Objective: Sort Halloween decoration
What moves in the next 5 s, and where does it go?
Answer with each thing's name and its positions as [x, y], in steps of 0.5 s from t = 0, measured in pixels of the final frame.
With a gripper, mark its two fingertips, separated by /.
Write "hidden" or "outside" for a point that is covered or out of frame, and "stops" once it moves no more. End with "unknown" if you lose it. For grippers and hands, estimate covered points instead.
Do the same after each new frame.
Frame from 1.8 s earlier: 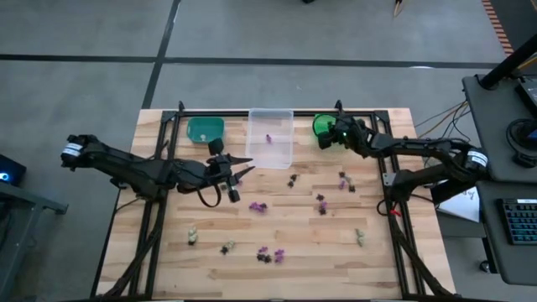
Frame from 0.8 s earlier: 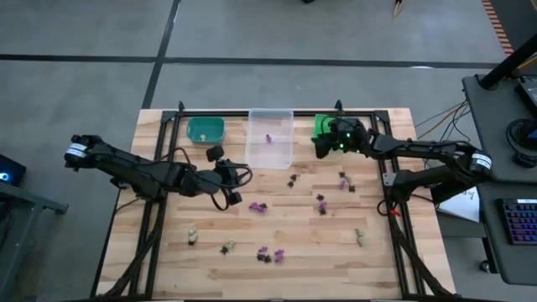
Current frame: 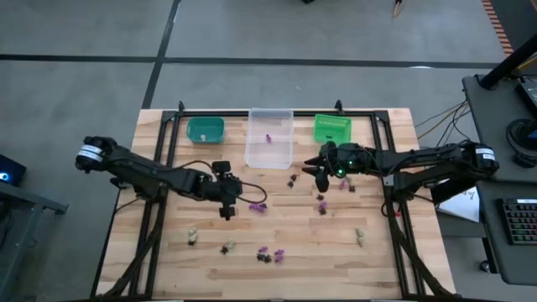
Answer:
purple toy spider: hidden [238, 182] [238, 182] [239, 182] [240, 181] [241, 181] [258, 172] hidden hidden hidden [268, 128]
robot's left gripper: [238, 182]/[239, 192] [237, 174]/[238, 183] [235, 175]/[237, 184] [237, 177]/[239, 185] [237, 179]/[238, 184] [242, 182]/[242, 183] [257, 171]/[257, 172] [267, 135]/[267, 136] [262, 122]/[263, 122] [262, 120]/[263, 123] [264, 122]/[266, 126]

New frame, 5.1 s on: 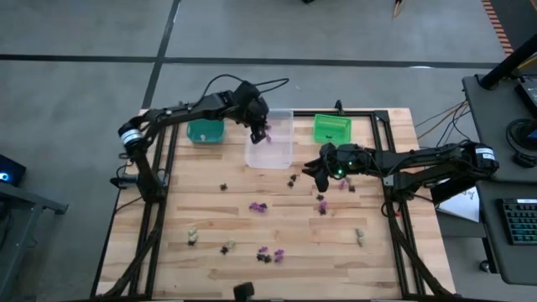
black toy spider: [290, 184] [290, 184] [290, 184] [290, 184] [290, 184] [290, 191] stops
robot's left gripper: [266, 125]/[267, 129] [262, 161]/[262, 166] [262, 180]/[262, 185] [267, 180]/[267, 185] [267, 181]/[267, 186] [267, 182]/[267, 187] [267, 189]/[266, 195] [271, 190]/[271, 195] [286, 198]/[286, 202] [284, 196]/[285, 200] [278, 189]/[279, 194]
robot's right gripper: [302, 171]/[304, 166] [302, 185]/[304, 182] [303, 188]/[305, 184] [290, 187]/[291, 184] [289, 183]/[289, 183] [290, 190]/[290, 190] [289, 202]/[289, 202] [303, 199]/[303, 199] [301, 202]/[301, 202] [293, 204]/[293, 204] [289, 203]/[291, 197]

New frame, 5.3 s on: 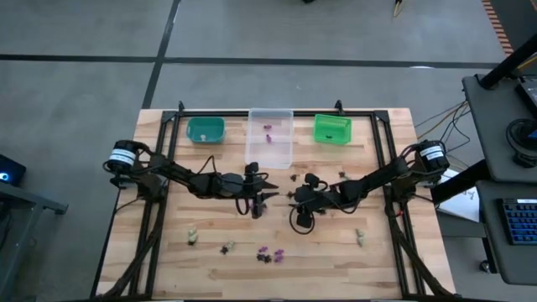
robot's right gripper: [289, 204]/[291, 196] [289, 204]/[291, 196] [288, 200]/[289, 195] [287, 196]/[289, 190] [287, 196]/[289, 192] [297, 196]/[299, 194] [293, 200]/[296, 196] [294, 199]/[295, 192] [291, 201]/[293, 193] [289, 198]/[291, 191] [296, 199]/[297, 192]

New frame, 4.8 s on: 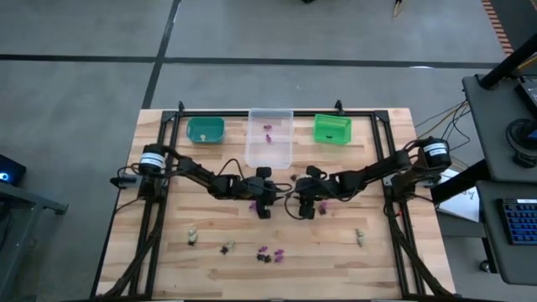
robot's left gripper: [283, 192]/[283, 196] [286, 188]/[285, 197] [287, 189]/[286, 198] [286, 188]/[285, 197] [287, 189]/[286, 198] [286, 192]/[286, 195] [287, 192]/[287, 192] [288, 192]/[288, 192] [286, 191]/[286, 191] [272, 178]/[272, 178] [268, 174]/[268, 174]
robot's right gripper: [294, 197]/[295, 190] [294, 198]/[295, 192] [293, 198]/[294, 192] [293, 198]/[294, 193] [292, 199]/[293, 195] [292, 199]/[293, 195] [293, 199]/[294, 195] [295, 197]/[296, 193] [289, 198]/[290, 191] [284, 195]/[286, 188] [282, 192]/[283, 190]

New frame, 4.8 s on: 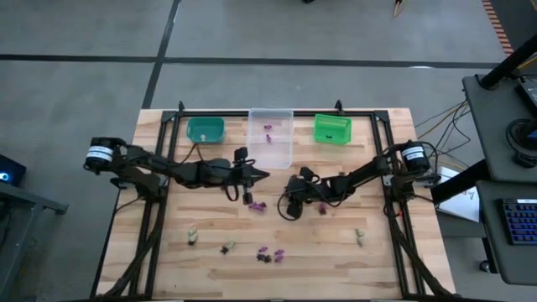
robot's left gripper: [269, 174]/[269, 174] [266, 173]/[266, 173] [261, 174]/[261, 174] [260, 185]/[260, 185] [267, 190]/[267, 190] [272, 190]/[272, 193] [272, 188]/[273, 192] stops
robot's right gripper: [283, 193]/[285, 188] [283, 191]/[283, 191] [291, 187]/[291, 187] [322, 182]/[322, 182] [308, 188]/[308, 188] [292, 196]/[292, 194] [284, 197]/[285, 189] [285, 194]/[285, 190] [284, 191]/[284, 191] [281, 189]/[281, 188] [280, 191]/[281, 183]

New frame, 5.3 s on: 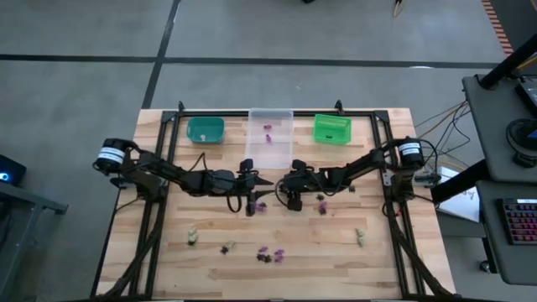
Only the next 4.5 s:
robot's right gripper: [280, 190]/[281, 182] [280, 188]/[280, 185] [279, 185]/[280, 184] [279, 189]/[279, 188] [298, 191]/[299, 190] [292, 198]/[292, 197] [282, 195]/[283, 190] [283, 194]/[285, 185] [281, 193]/[283, 188] [281, 190]/[281, 188]

